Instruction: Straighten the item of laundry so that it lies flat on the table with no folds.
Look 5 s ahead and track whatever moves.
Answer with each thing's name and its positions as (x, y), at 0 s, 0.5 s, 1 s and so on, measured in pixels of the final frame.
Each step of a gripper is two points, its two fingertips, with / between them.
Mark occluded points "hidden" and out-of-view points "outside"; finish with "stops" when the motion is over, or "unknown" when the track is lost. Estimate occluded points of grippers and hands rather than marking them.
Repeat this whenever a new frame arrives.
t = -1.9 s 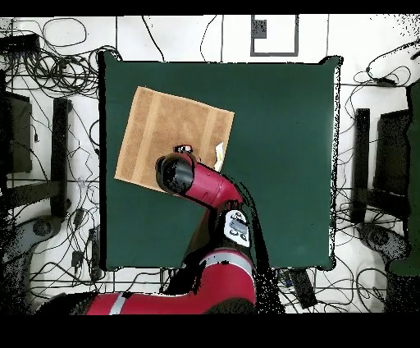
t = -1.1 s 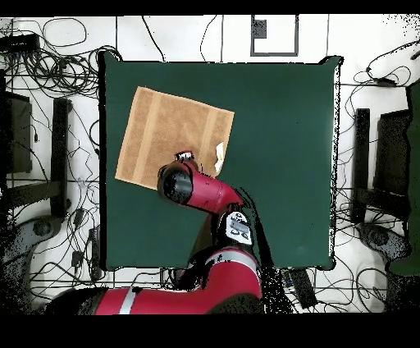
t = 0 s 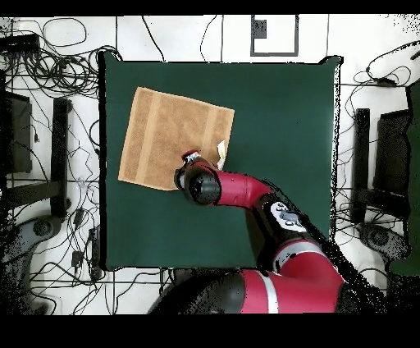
tan striped towel: (176, 144) (176, 144) (177, 144) (179, 145) (182, 146) (196, 152) (204, 158) stops
gripper: (193, 152)/(198, 163) (192, 153)/(198, 163) (192, 154)/(199, 163) (193, 154)/(200, 163) (202, 153)/(208, 162) (222, 158)/(228, 168) (239, 173)/(244, 183) (243, 181)/(248, 191) (242, 181)/(248, 191) (242, 181)/(248, 190) (240, 177)/(246, 186)

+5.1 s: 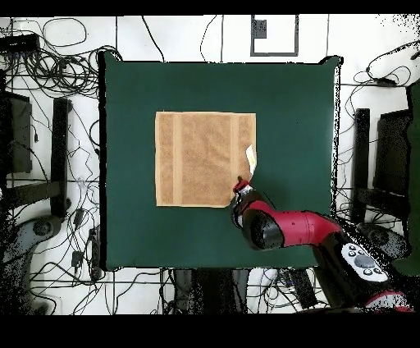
tan striped towel: (205, 159) (204, 158) (202, 157) (201, 157) (202, 158) (208, 165) (212, 170) stops
gripper: (240, 178)/(247, 187) (232, 172)/(239, 180) (226, 172)/(226, 172) (226, 172)/(226, 172) (229, 175)/(229, 175) (237, 184)/(237, 184) (241, 190)/(242, 191) (238, 185)/(245, 195) (237, 185)/(245, 195) (231, 183)/(239, 193) (215, 177)/(224, 187)

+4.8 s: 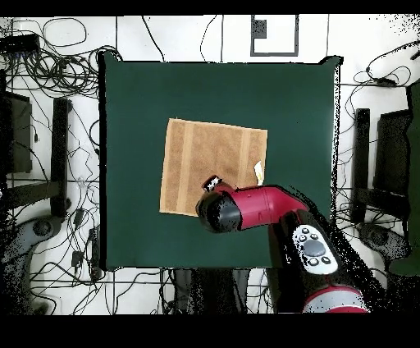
gripper: (221, 180)/(229, 189) (208, 169)/(217, 178) (207, 164)/(216, 174) (208, 164)/(217, 173) (203, 163)/(212, 172) (182, 159)/(192, 169) (168, 158)/(178, 168) (172, 156)/(182, 166) (177, 154)/(186, 164) (182, 156)/(190, 166) (193, 158)/(201, 168)

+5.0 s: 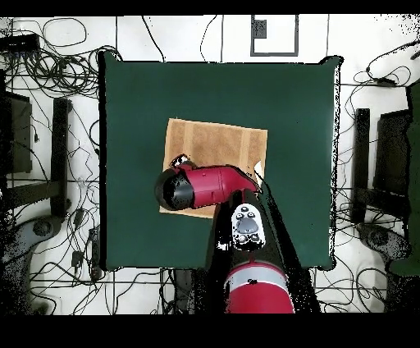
gripper: (192, 158)/(200, 168) (205, 163)/(213, 173) (217, 163)/(225, 173) (240, 171)/(246, 181) (239, 185)/(246, 196) (241, 206)/(247, 217) (234, 222)/(240, 233) (225, 225)/(230, 236) (219, 225)/(225, 236) (216, 228)/(222, 239) (207, 232)/(214, 242)

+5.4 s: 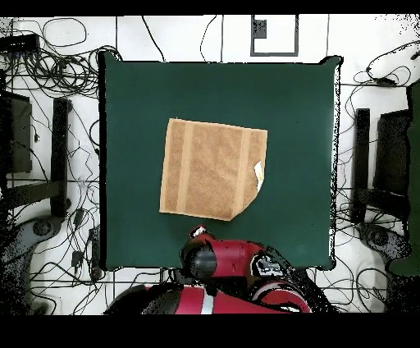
gripper: (204, 229)/(210, 239) (207, 226)/(213, 237) (209, 226)/(216, 236) (211, 225)/(219, 234) (213, 224)/(221, 233) (214, 224)/(221, 233) (215, 223)/(223, 232) (216, 222)/(224, 231) stops

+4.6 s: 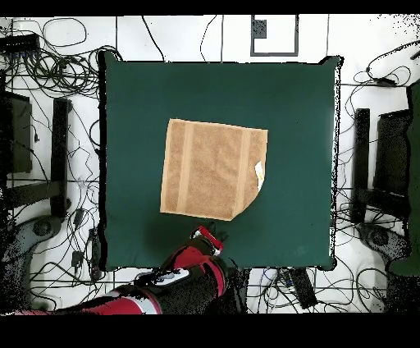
tan striped towel: (213, 170) (213, 170) (213, 170) (213, 170) (216, 168) (221, 164) (224, 161) (228, 160) (230, 159) stops
gripper: (217, 222)/(226, 230) (218, 221)/(227, 229) (219, 221)/(227, 229) (220, 221)/(228, 230) (231, 214)/(238, 224) (261, 192)/(269, 203) (265, 182)/(274, 193) (271, 176)/(280, 187) (277, 175)/(287, 186) (284, 180)/(294, 190) (279, 175)/(290, 185)

